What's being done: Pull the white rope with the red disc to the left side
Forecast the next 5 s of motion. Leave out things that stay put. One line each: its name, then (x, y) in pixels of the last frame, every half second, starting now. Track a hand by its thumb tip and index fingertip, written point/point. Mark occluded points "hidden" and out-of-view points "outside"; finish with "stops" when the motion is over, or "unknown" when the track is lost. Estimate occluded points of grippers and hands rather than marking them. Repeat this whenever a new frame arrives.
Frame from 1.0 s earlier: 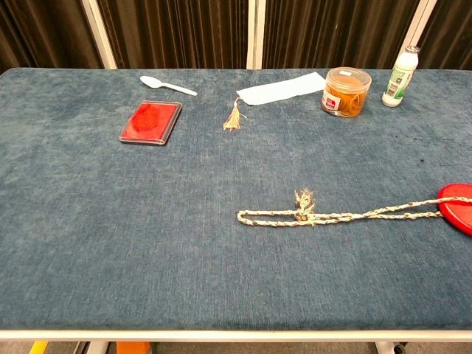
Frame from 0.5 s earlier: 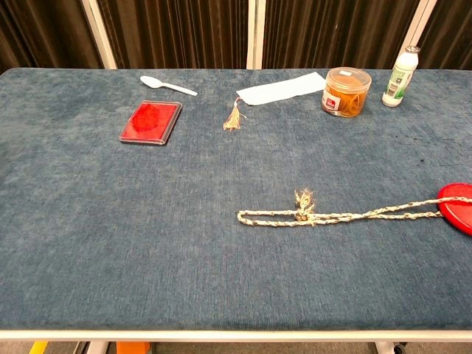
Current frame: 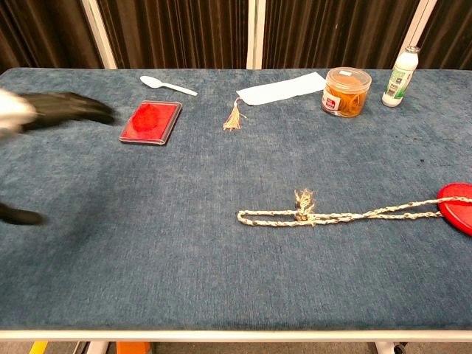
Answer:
red disc: (471, 210) (471, 210) (471, 210) (471, 210) (467, 211) (413, 209) (363, 208) (233, 194) (105, 172) (72, 165) (72, 165)
white braided rope: (347, 213) (347, 213) (347, 213) (347, 213) (338, 209) (279, 209) (242, 198) (122, 150) (42, 141) (24, 136) (39, 145)
white and black robot hand: (44, 220)/(117, 122) (184, 274)/(269, 199) (201, 278)/(279, 212) (209, 276)/(279, 219) (187, 250)/(250, 204) (162, 243)/(224, 195) (151, 200)/(171, 171) outside outside outside outside

